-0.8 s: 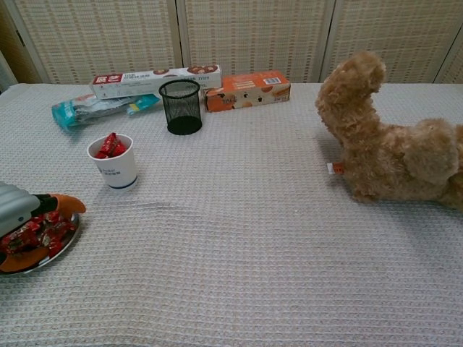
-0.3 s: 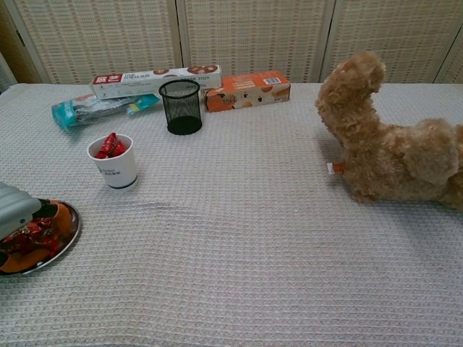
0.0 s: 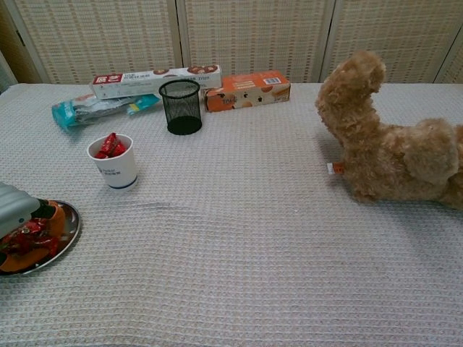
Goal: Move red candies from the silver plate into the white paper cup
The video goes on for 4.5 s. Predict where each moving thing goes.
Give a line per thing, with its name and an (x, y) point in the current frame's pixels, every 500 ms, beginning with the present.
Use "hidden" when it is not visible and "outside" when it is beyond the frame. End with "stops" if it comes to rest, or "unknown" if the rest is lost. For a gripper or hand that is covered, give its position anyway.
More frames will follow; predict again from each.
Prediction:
red wrapped candy: (43, 239) (40, 234) (40, 224) (52, 177) (91, 140) (101, 140) (97, 145) (101, 147) stops
robot's left hand: (47, 238) (39, 233) (38, 217) (43, 177) (106, 111) (104, 129) (113, 123) (128, 113) (69, 120) unknown

